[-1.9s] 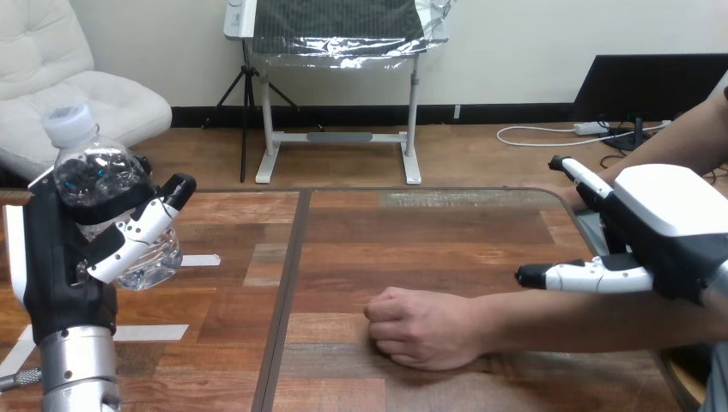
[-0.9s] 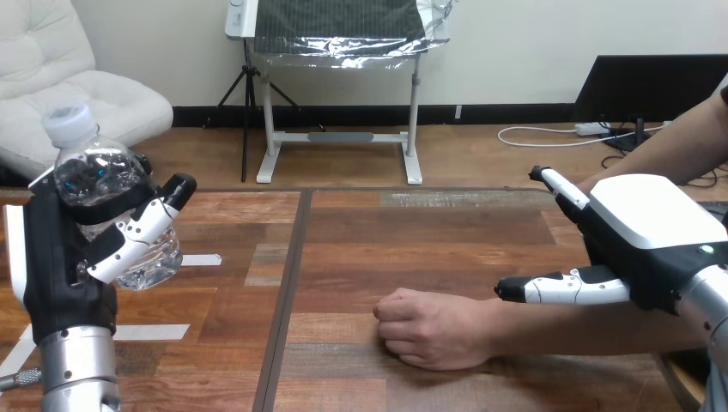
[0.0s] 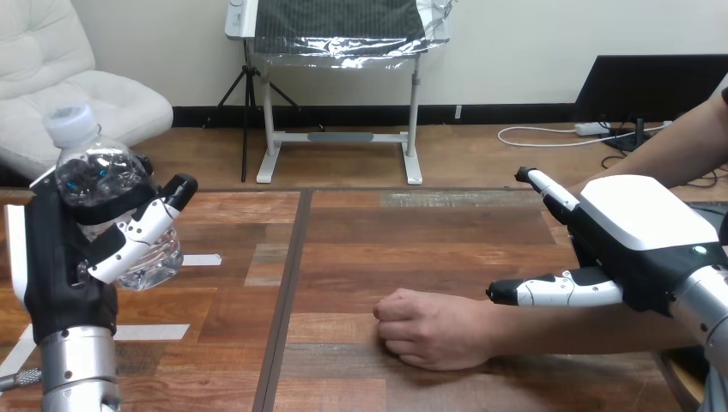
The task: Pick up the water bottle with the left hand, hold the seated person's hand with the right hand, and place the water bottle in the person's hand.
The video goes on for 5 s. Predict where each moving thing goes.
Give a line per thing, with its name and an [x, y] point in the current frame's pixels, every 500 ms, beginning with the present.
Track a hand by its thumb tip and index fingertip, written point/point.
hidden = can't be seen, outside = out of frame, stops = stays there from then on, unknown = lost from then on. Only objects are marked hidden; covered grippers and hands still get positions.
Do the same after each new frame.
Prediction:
right robot hand: [488, 292]/[518, 175] [485, 283]/[508, 180] [485, 287]/[499, 202] [483, 297]/[488, 198] [481, 307]/[478, 188] [492, 316]/[483, 193] [506, 323]/[493, 203] [519, 331]/[502, 212] [531, 341]/[510, 229] [540, 352]/[517, 247] [542, 358]/[518, 260]
person's right hand: [537, 190]/[555, 206] [535, 189]/[554, 205] [533, 189]/[553, 205] [531, 188]/[552, 204] [530, 188]/[551, 204] [529, 187]/[549, 203] [527, 187]/[548, 202] [526, 187]/[546, 202] [520, 187]/[542, 201] [508, 188]/[537, 199] [507, 188]/[537, 199]

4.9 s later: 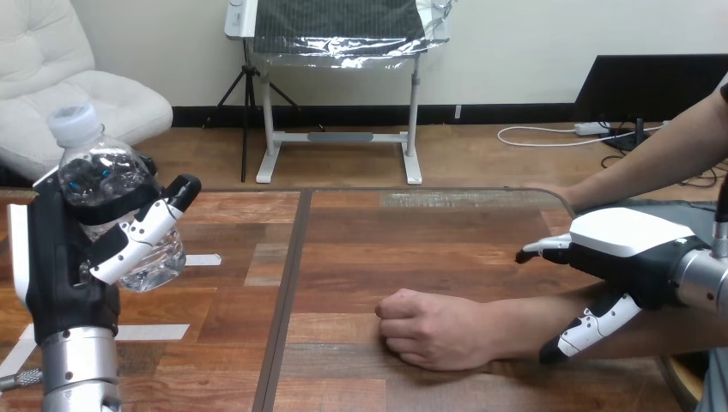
clear plastic water bottle: [117, 200] [113, 199] [110, 198] [110, 198] [108, 197] [101, 196] [90, 193] [77, 190] stops
left robot hand: [192, 182]/[150, 165] [189, 181]/[146, 164] [187, 180]/[143, 163] [186, 180]/[143, 162] [184, 179]/[142, 162] [179, 178]/[139, 161] [167, 172]/[128, 157] [152, 165]/[113, 151] stops
right robot hand: [541, 357]/[518, 258] [544, 362]/[520, 268] [543, 365]/[521, 274] [538, 362]/[520, 273] [531, 358]/[519, 268] [526, 352]/[518, 263] [522, 351]/[516, 257] [519, 352]/[514, 250] [519, 354]/[513, 251] stops

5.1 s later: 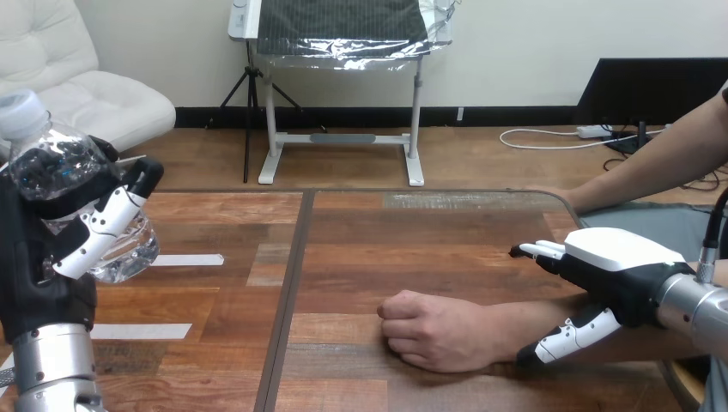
clear plastic water bottle: [75, 190] [77, 190] [80, 188] [82, 185] [80, 181] stops
left robot hand: [152, 165]/[111, 151] [155, 165]/[114, 151] [158, 164]/[117, 151] [161, 162]/[118, 148] [160, 159]/[118, 145] [159, 154]/[116, 140] stops
right robot hand: [519, 359]/[512, 253] [516, 365]/[510, 261] [519, 376]/[510, 276] [530, 392]/[511, 287] [545, 405]/[513, 296] [559, 410]/[517, 300] [563, 410]/[519, 302] [563, 410]/[521, 302] [563, 410]/[520, 300] [562, 407]/[518, 298] [557, 391]/[517, 286]

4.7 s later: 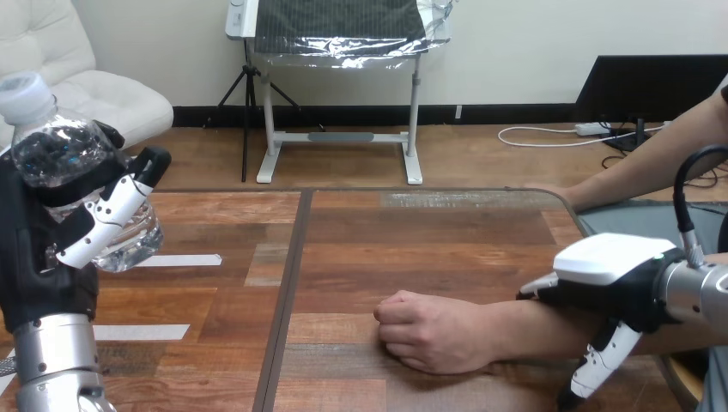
clear plastic water bottle: [80, 176] [81, 176] [82, 176] [84, 176] [88, 176] [92, 175] stops
left robot hand: [160, 154]/[118, 139] [163, 154]/[120, 139] [164, 154]/[121, 139] [166, 155]/[122, 140] [169, 155]/[126, 140] [174, 156]/[131, 140] stops
right robot hand: [562, 405]/[518, 297] [553, 380]/[516, 276] [546, 351]/[516, 249] [539, 318]/[517, 215] [527, 301]/[507, 195] [516, 299]/[492, 187] [526, 314]/[483, 187] [531, 312]/[483, 186] [519, 298]/[485, 185] [495, 279]/[481, 182] [473, 255]/[484, 189]

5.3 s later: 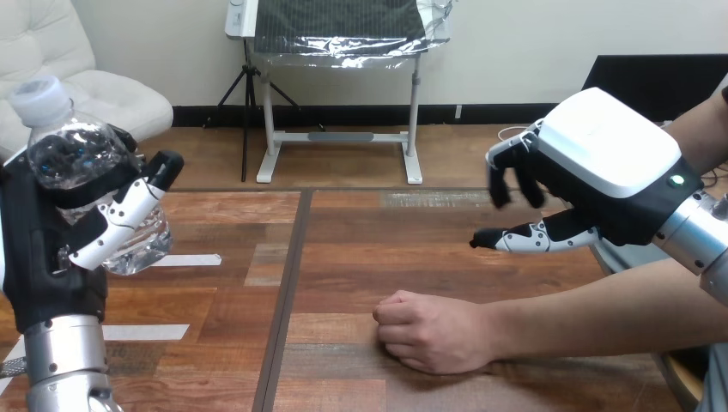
right robot hand: [472, 240]/[500, 204] [476, 260]/[515, 216] [479, 288]/[493, 217] [484, 299]/[471, 203] [491, 310]/[460, 188] [503, 333]/[466, 206] [514, 362]/[473, 239] [524, 384]/[480, 270] [524, 395]/[487, 287] [528, 406]/[493, 300] [530, 398]/[498, 298]

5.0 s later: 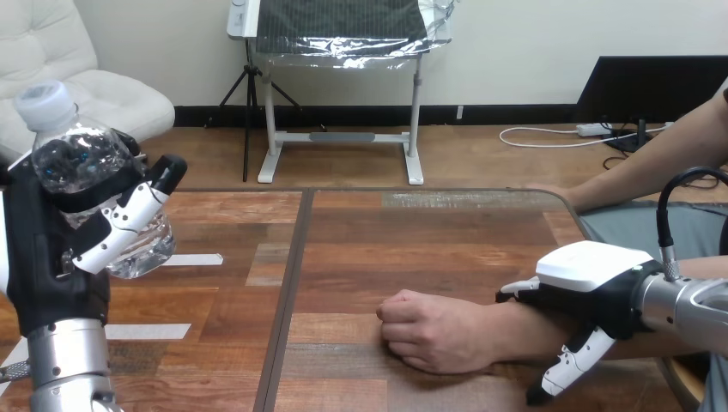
clear plastic water bottle: [97, 183] [94, 184] [93, 184] [90, 184] [82, 181] [71, 178] [65, 176] stops
left robot hand: [177, 162]/[134, 148] [175, 163]/[132, 149] [175, 163]/[131, 149] [172, 162]/[128, 149] [164, 158]/[121, 144] [152, 152]/[110, 138] [146, 149]/[104, 137] stops
right robot hand: [530, 398]/[498, 298] [528, 389]/[504, 296] [528, 380]/[507, 290] [532, 378]/[514, 292] [540, 378]/[524, 298] [545, 379]/[534, 301] [547, 380]/[540, 303] [547, 381]/[541, 305] [545, 382]/[539, 307] [542, 383]/[538, 309] [539, 385]/[535, 311]

